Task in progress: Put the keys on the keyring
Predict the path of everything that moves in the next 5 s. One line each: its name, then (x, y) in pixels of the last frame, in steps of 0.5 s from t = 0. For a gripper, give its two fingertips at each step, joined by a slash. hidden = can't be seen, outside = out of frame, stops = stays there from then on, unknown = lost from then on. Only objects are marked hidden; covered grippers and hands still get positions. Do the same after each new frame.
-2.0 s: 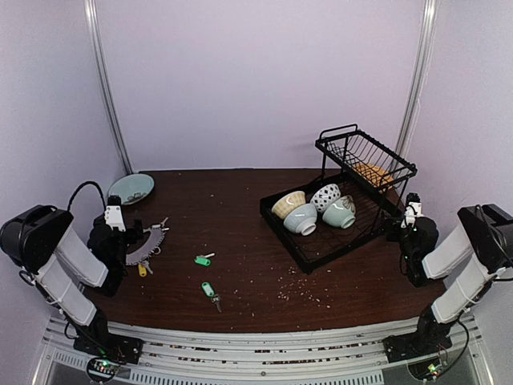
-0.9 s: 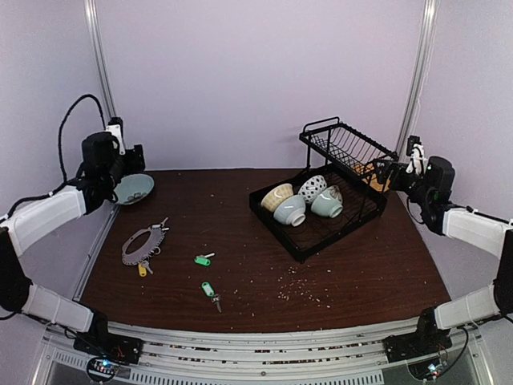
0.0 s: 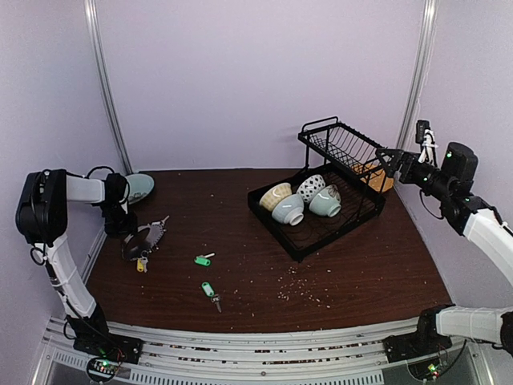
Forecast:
metal keyring plate with attached keys: (143, 242) (184, 246) (195, 251) (195, 251) (195, 251) (195, 251) (208, 227) (220, 203) (220, 202) (220, 202) (230, 192)
left gripper: (127, 237)/(135, 234) (177, 241)/(185, 240) (199, 231)/(209, 227) (210, 263)/(219, 257) (210, 259)/(218, 255) (211, 258)/(216, 256) (222, 236)/(226, 236) (233, 214)/(236, 217) (233, 214)/(236, 217) (233, 214)/(236, 217) (214, 186)/(227, 207)
right gripper: (376, 151)/(386, 174) (366, 151)/(381, 176) (307, 180)/(331, 202) (302, 186)/(327, 208) (301, 186)/(327, 209) (302, 186)/(327, 209) (276, 176)/(298, 196) (250, 166)/(268, 182) (248, 178)/(260, 191) (246, 189)/(252, 200) (258, 186)/(260, 193)

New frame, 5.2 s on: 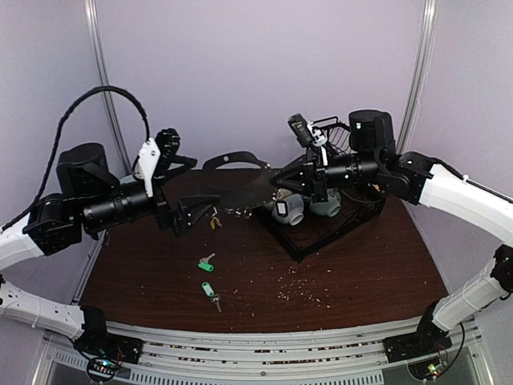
metal keyring plate with attached keys: (239, 184) (241, 192) (241, 189) (240, 194) (237, 199) (233, 195) (227, 180) (223, 174) (227, 173) (226, 170) (226, 169)
left gripper: (196, 162)/(220, 199) (199, 184)/(219, 214) (229, 203)/(237, 222) (235, 212)/(236, 218) (234, 214)/(234, 218) (231, 209)/(231, 213) (226, 196)/(226, 200) (223, 189)/(223, 193) (227, 189)/(227, 193) (227, 186)/(227, 191) (227, 185)/(227, 189)
right gripper: (269, 179)/(271, 183) (279, 186)/(280, 190) (281, 185)/(281, 189) (280, 187)/(281, 191) (277, 182)/(278, 191) (279, 170)/(286, 187) (288, 175)/(303, 197) (263, 200)/(261, 217) (248, 193)/(247, 201) (243, 191)/(244, 196) (246, 191)/(247, 195)

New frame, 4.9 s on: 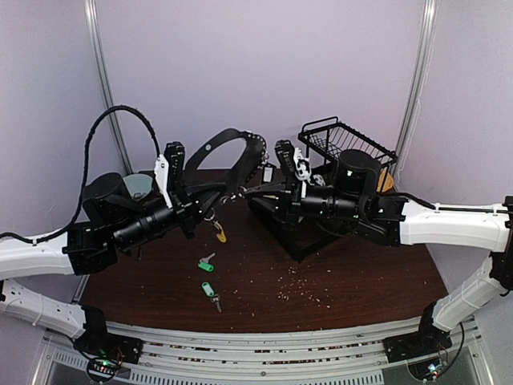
metal keyring plate with attached keys: (225, 169) (228, 167) (229, 166) (231, 168) (230, 171) (232, 176) (235, 179) (244, 185) (259, 202) (257, 231) (258, 249)
left gripper: (226, 185)/(226, 189) (229, 184)/(229, 188) (231, 184)/(231, 188) (232, 185)/(232, 189) (235, 188)/(235, 192) (236, 191)/(237, 195) (238, 193)/(239, 197) (227, 188)/(235, 197) (204, 176)/(226, 194) (223, 187)/(237, 205) (248, 197)/(253, 215)
right gripper: (244, 191)/(245, 195) (249, 192)/(250, 196) (253, 192)/(254, 196) (254, 192)/(255, 196) (255, 192)/(256, 197) (261, 194)/(262, 199) (265, 192)/(266, 197) (267, 188)/(268, 193) (267, 189)/(268, 193) (260, 204)/(261, 207) (256, 218)/(257, 222)

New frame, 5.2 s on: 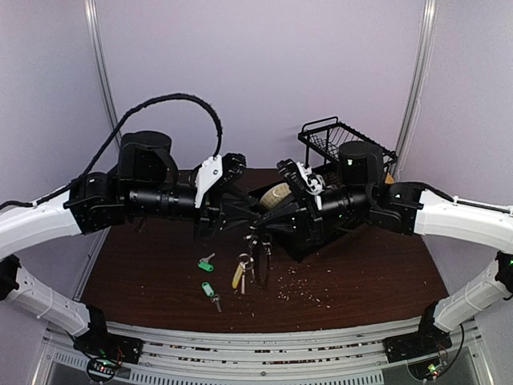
metal keyring plate with attached keys: (259, 254) (255, 255) (248, 257) (247, 255) (249, 254) (220, 229) (181, 214) (163, 212) (150, 207) (151, 209) (187, 222)
key with white-labelled green tag: (212, 295) (212, 295) (212, 295) (212, 295) (212, 295) (212, 295) (212, 295) (212, 295) (212, 295) (216, 297) (260, 311)
left gripper: (257, 201)/(260, 218) (253, 215)/(255, 227) (251, 224)/(252, 232) (253, 229)/(252, 232) (252, 229)/(252, 232) (223, 211)/(223, 214) (173, 195)/(173, 198) (150, 192)/(150, 196) (136, 189)/(136, 193) (139, 188)/(139, 192) (175, 204)/(175, 209)
right gripper: (255, 223)/(256, 227) (254, 227)/(256, 231) (255, 229)/(256, 232) (256, 228)/(257, 232) (256, 228)/(257, 232) (262, 195)/(257, 208) (239, 237)/(255, 253) (215, 276)/(232, 294) (206, 293)/(218, 305) (213, 300)/(221, 305) (263, 309)/(269, 312)

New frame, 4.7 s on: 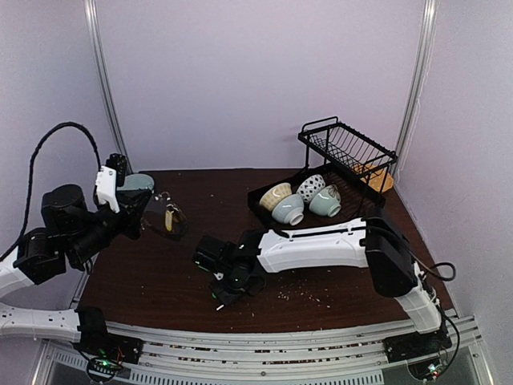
metal keyring plate with attached keys: (161, 216) (194, 224) (192, 225) (188, 226) (190, 226) (181, 222) (183, 224) (189, 224) stops
key with white-labelled green tag: (220, 298) (272, 316) (272, 317) (271, 307) (271, 305) (271, 305) hidden (282, 303) stops
left gripper: (151, 191)/(151, 195) (183, 208)/(183, 212) (187, 205)/(187, 209) (187, 207)/(187, 211) (187, 207)/(187, 211) (175, 202)/(175, 206) (173, 205)/(173, 209) (178, 206)/(178, 211) (182, 208)/(182, 212) (185, 208)/(185, 212) (187, 209)/(187, 213)
right gripper: (220, 301)/(225, 305) (277, 311)/(282, 314) (277, 312)/(283, 314) (274, 302)/(284, 304) (253, 277)/(273, 282) (241, 295)/(261, 310) (258, 308)/(270, 320) (272, 297)/(285, 305) (281, 288)/(296, 294) (280, 295)/(294, 300) (279, 297)/(293, 302)

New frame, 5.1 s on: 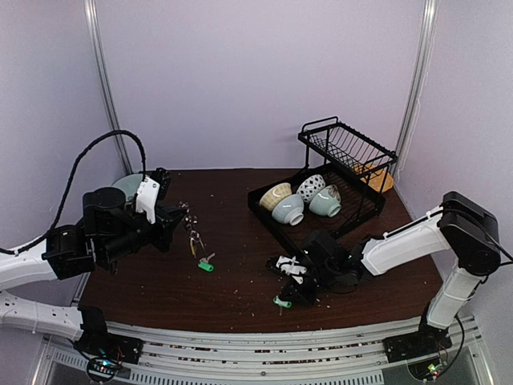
metal keyring plate with attached keys: (188, 226) (192, 227) (201, 230) (207, 231) (205, 230) (206, 230) (205, 229) (202, 229) stops
key with white-labelled green tag: (282, 303) (282, 303) (280, 290) (279, 285) (279, 285) (279, 290) (279, 293) (280, 294) (287, 279) (297, 264) (304, 294)
left gripper: (187, 209)/(187, 213) (188, 209)/(188, 213) (196, 213)/(196, 217) (202, 214)/(202, 218) (202, 211)/(202, 215) (202, 211)/(202, 215) (202, 211)/(202, 215) stops
right gripper: (279, 297)/(293, 302) (278, 297)/(306, 306) (278, 271)/(307, 284) (279, 263)/(303, 275) (282, 275)/(294, 281) (279, 283)/(289, 288) (281, 288)/(289, 292) (286, 290)/(292, 294) (290, 276)/(297, 283) (296, 260)/(305, 270) (301, 289)/(311, 296)

